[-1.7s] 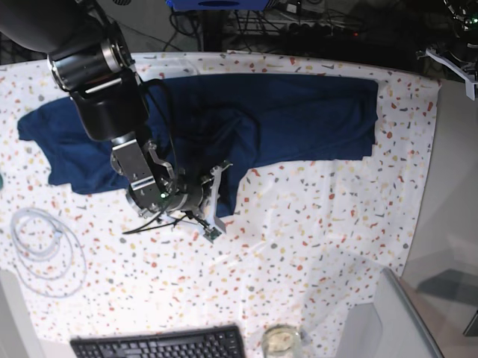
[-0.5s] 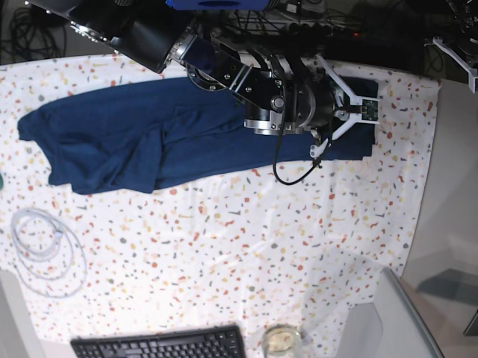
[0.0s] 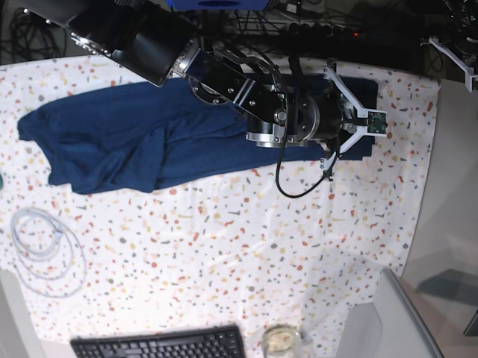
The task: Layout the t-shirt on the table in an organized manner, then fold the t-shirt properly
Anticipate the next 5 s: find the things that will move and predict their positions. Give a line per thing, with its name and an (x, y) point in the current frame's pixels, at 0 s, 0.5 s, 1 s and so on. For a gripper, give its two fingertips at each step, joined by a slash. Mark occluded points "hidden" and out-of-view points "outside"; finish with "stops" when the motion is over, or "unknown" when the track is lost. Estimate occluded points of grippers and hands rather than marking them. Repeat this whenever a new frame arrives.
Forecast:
robot's left gripper: (454, 63)/(454, 63) (434, 76)/(434, 76) (388, 104)/(388, 104) (360, 118)/(360, 118) (367, 112)/(366, 112) (366, 108)/(366, 108) (367, 108)/(366, 108) (367, 106)/(367, 106) (390, 103)/(390, 103) (407, 99)/(407, 99) (418, 96)/(418, 97)
robot's right gripper: (369, 126)/(369, 128) (382, 155)/(367, 202) (101, 238)/(100, 238) (30, 192)/(25, 192) (65, 202)/(49, 202) (66, 190)/(55, 189) (43, 199)/(41, 199) (37, 205)/(35, 205) (35, 203)/(33, 202) (27, 226)/(0, 219) (50, 188)/(50, 188)

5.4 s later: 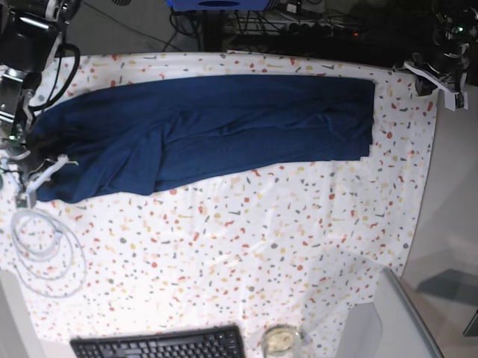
navy blue t-shirt: (187, 131) (187, 131) (187, 131) (187, 131) (187, 131) (214, 136) (193, 137) (183, 138) (176, 138) stops
robot's left gripper: (419, 93)/(419, 93) (425, 92)/(410, 93) (402, 116)/(366, 120) (376, 120)/(341, 122) (359, 122)/(349, 123) (387, 144)/(384, 145) (332, 142)/(328, 140) (262, 143)/(258, 141) (237, 152)/(232, 150) (216, 147)/(212, 145) (213, 151)/(209, 148)
robot's right gripper: (48, 189)/(48, 189) (5, 155)/(4, 155) (17, 133)/(17, 133) (39, 123)/(39, 123) stops

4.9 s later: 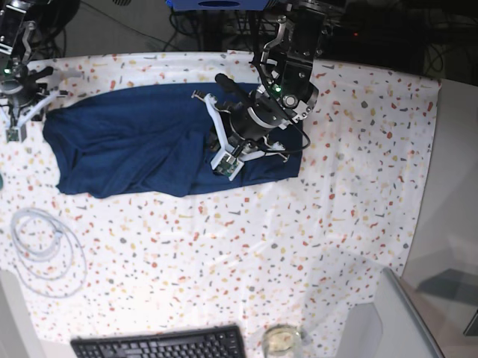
robot's left gripper: (213, 150)/(209, 147) (217, 154)/(203, 145) (173, 146)/(150, 120) (250, 173)/(250, 173) (241, 146)/(240, 145) (194, 114)/(194, 114) (215, 163)/(215, 163) (264, 161)/(264, 161) (374, 124)/(374, 124) (343, 132)/(343, 132) (298, 151)/(298, 151)
robot's right gripper: (38, 122)/(37, 122) (38, 122)/(37, 122) (38, 122)/(37, 122) (38, 121)/(38, 121) (38, 122)/(37, 122) (38, 121)/(37, 121) (38, 121)/(37, 121) (38, 169)/(32, 167) (62, 190)/(40, 179) (48, 168)/(31, 157) (66, 159)/(47, 150)

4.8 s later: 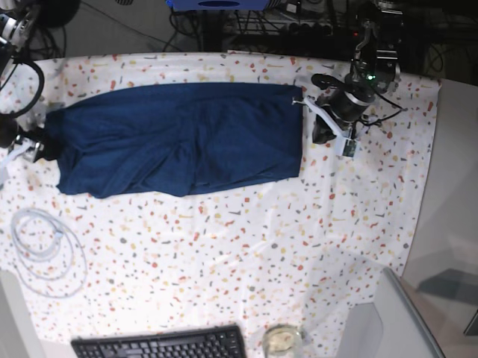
navy blue t-shirt: (174, 139) (173, 139) (172, 140) (172, 140) (172, 140) (174, 140) (180, 139) (188, 135) (193, 135) (197, 135) (199, 135)
robot's left gripper: (311, 141)/(311, 141) (289, 160)/(289, 160) (285, 175)/(285, 175) (285, 174)/(285, 174) (286, 170)/(286, 170) (286, 162)/(286, 162) (275, 159)/(274, 159) (255, 152)/(255, 152) (255, 152)/(255, 152) (256, 153)/(256, 153) (307, 151)/(307, 151)
robot's right gripper: (57, 157)/(40, 147) (75, 159)/(56, 150) (84, 159)/(64, 152) (87, 153)/(67, 146) (88, 154)/(78, 149) (90, 150)/(88, 149) (105, 157)/(103, 157) (166, 160)/(163, 161) (193, 156)/(190, 157) (219, 150)/(216, 151) (215, 151)/(208, 153)

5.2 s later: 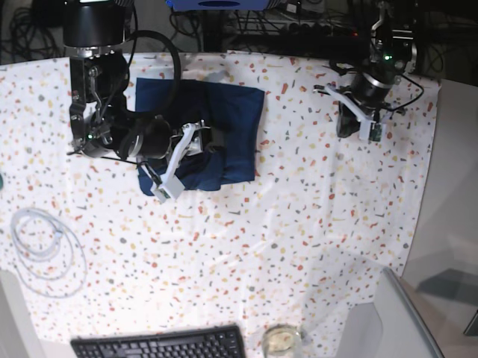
robot's left gripper: (336, 135)/(336, 135) (402, 126)/(402, 126) (410, 127)/(410, 127) (413, 127)/(413, 127) (412, 117)/(412, 117) (411, 117)/(411, 117) (411, 118)/(411, 118) (301, 169)/(300, 169) (278, 168)/(278, 168) (285, 150)/(285, 150) (294, 155)/(254, 153)
robot's right gripper: (221, 150)/(200, 155) (264, 126)/(243, 139) (243, 159)/(227, 170) (265, 112)/(264, 113) (282, 101)/(282, 102) (261, 105)/(260, 106) (262, 137)/(261, 137) (175, 185)/(174, 186) (151, 184)/(150, 184) (106, 195)/(106, 195) (105, 172)/(104, 172)

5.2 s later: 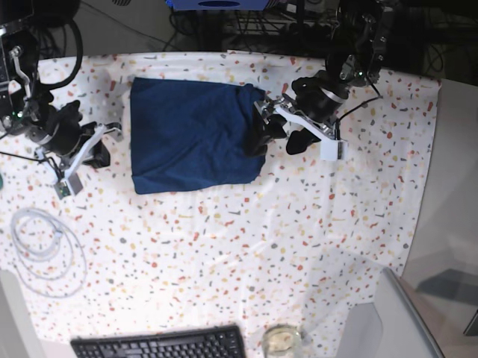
navy blue t-shirt: (197, 134) (200, 137) (207, 142) (196, 146) (164, 155) stops
robot's left gripper: (282, 151)/(245, 151) (244, 149)/(234, 149) (262, 181)/(258, 179) (206, 189)/(205, 184) (162, 188)/(162, 183) (157, 186)/(158, 181) (157, 191)/(157, 179) (140, 225)/(142, 177) (150, 265)/(143, 215) (149, 242)/(145, 192) (152, 238)/(141, 190)
robot's right gripper: (105, 169)/(105, 169) (90, 165)/(90, 165) (59, 159)/(58, 159) (65, 149)/(65, 149) (71, 140)/(71, 140) (80, 126)/(80, 126) (113, 117)/(113, 117) (115, 117)/(115, 117) (113, 111)/(113, 111) stops

